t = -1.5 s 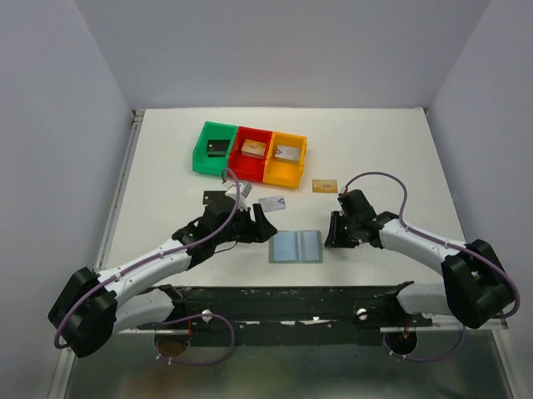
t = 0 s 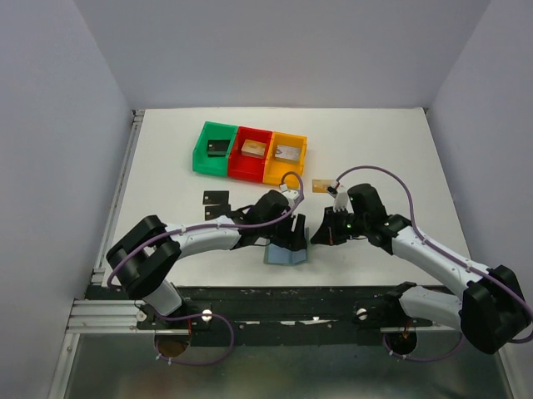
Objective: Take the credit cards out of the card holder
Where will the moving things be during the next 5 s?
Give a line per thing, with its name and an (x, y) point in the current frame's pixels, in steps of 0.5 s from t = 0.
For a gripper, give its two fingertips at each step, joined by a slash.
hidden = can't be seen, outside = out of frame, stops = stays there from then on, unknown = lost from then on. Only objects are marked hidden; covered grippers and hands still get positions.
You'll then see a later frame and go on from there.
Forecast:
robot's right gripper: (313, 240)/(313, 240) (311, 239)/(311, 239) (311, 239)/(311, 239) (311, 239)/(311, 239) (316, 240)/(316, 240) (318, 239)/(327, 238) (311, 242)/(324, 242) (310, 247)/(319, 247) (312, 249)/(313, 249) (313, 242)/(313, 242) (314, 241)/(314, 241)

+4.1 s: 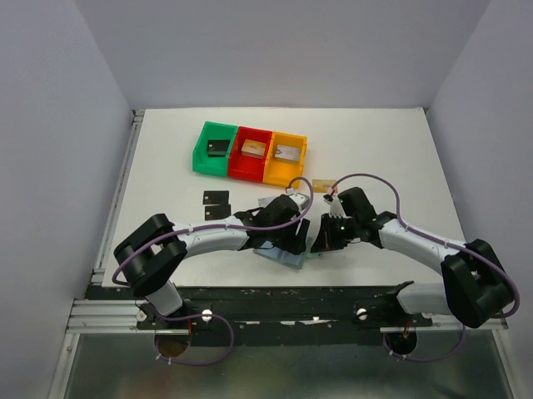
green card holder with clear sleeves: (283, 248) (284, 246) (289, 243) (291, 240) (294, 239) (295, 241) (297, 244) (299, 244) (300, 242) (302, 233) (301, 230)
robot's right gripper: (312, 249)/(312, 249) (312, 240)/(312, 240) (314, 241)/(314, 241) (315, 239)/(315, 239) (316, 237)/(316, 237) (312, 243)/(320, 242) (318, 248)/(332, 248) (321, 252)/(337, 254) (324, 256)/(325, 256) (324, 235)/(324, 235) (326, 241)/(326, 241)

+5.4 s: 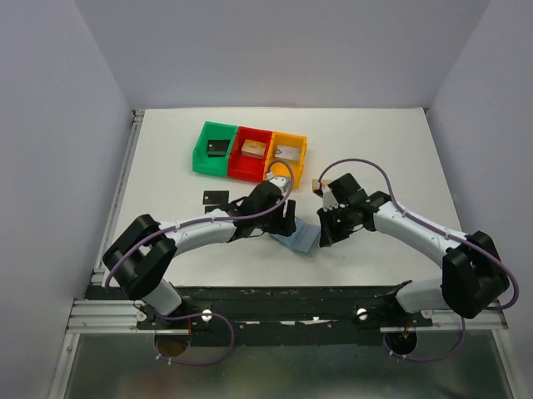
green card holder with clear sleeves: (296, 232) (279, 257) stops
robot's left gripper: (277, 225)/(297, 229) (272, 231)/(291, 235) (279, 239)/(297, 243) (283, 237)/(300, 241) (283, 239)/(301, 244) (281, 240)/(299, 244) (274, 236)/(292, 240) (272, 236)/(290, 240) (278, 238)/(296, 244) (280, 240)/(298, 246) (283, 238)/(301, 244)
robot's right gripper: (321, 244)/(321, 244) (309, 258)/(309, 258) (310, 251)/(310, 251) (307, 250)/(307, 250) (307, 249)/(307, 249) (307, 249)/(307, 249) (307, 249)/(307, 249) (309, 251)/(309, 251) (311, 254)/(311, 254) (309, 250)/(318, 247) (300, 250)/(307, 248)

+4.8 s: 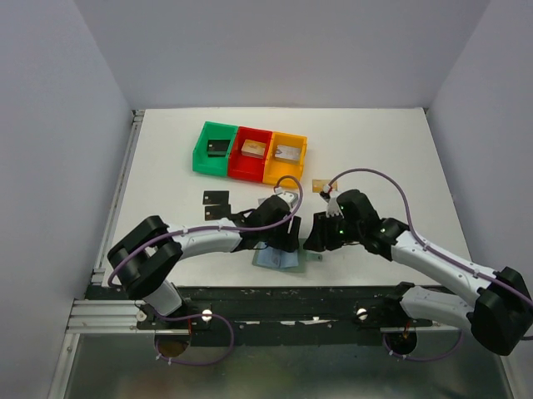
green card holder with clear sleeves: (280, 254) (280, 254) (280, 254) (280, 254) (275, 255) (266, 259) (266, 259) (266, 259) (266, 259) (266, 259) (270, 257)
robot's left gripper: (281, 240)/(299, 246) (283, 239)/(301, 245) (283, 238)/(302, 244) (282, 238)/(301, 244) (274, 238)/(294, 244) (266, 242)/(285, 248) (259, 242)/(279, 246) (258, 246)/(272, 248) (260, 245)/(273, 247) (260, 245)/(273, 247) (258, 244)/(279, 248)
robot's right gripper: (304, 246)/(312, 243) (298, 256)/(303, 255) (292, 259)/(295, 258) (293, 259)/(297, 259) (292, 257)/(296, 256) (289, 256)/(293, 255) (287, 256)/(293, 256) (293, 258)/(302, 257) (300, 258)/(313, 258) (294, 253)/(301, 254) (302, 251)/(302, 251)

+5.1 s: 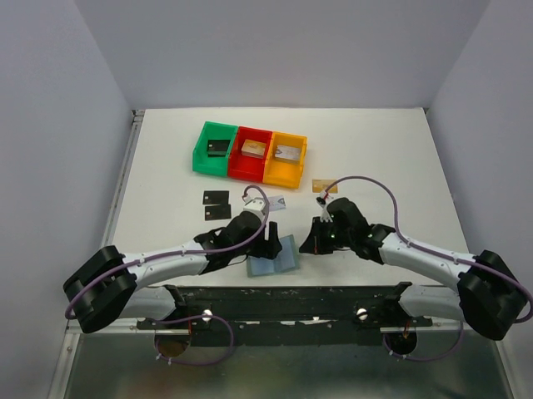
robot's left gripper: (261, 243)/(282, 247) (274, 245)/(293, 252) (277, 245)/(296, 253) (277, 245)/(296, 253) (272, 244)/(291, 250) (268, 245)/(285, 250) (267, 245)/(286, 251) (264, 243)/(285, 250) (259, 240)/(283, 248) (274, 245)/(295, 254) (283, 247)/(303, 257)
robot's right gripper: (302, 249)/(302, 249) (305, 251)/(305, 251) (304, 250)/(304, 250) (302, 250)/(302, 250) (302, 249)/(302, 249) (304, 250)/(304, 250) (310, 253)/(310, 253) (311, 254)/(311, 254) (312, 256)/(312, 256) (312, 257)/(312, 257) (311, 255)/(321, 254)

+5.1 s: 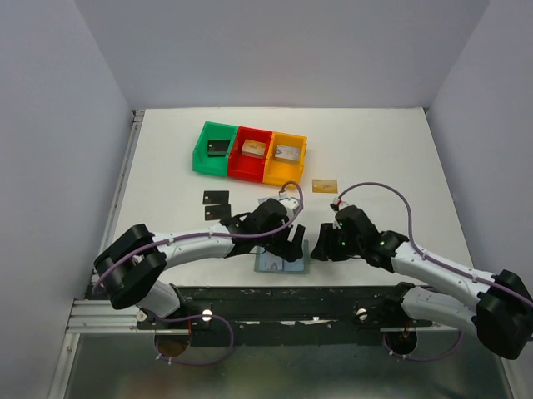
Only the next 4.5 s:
robot's left gripper: (283, 246)/(303, 256) (269, 237)/(274, 239) (261, 245)/(262, 245) stops
robot's right gripper: (312, 254)/(323, 253) (299, 245)/(302, 244) (278, 249)/(281, 249) (278, 254)/(283, 254) (278, 255)/(283, 255) (278, 256)/(281, 256) (281, 255)/(281, 255) (279, 254)/(283, 254) stops

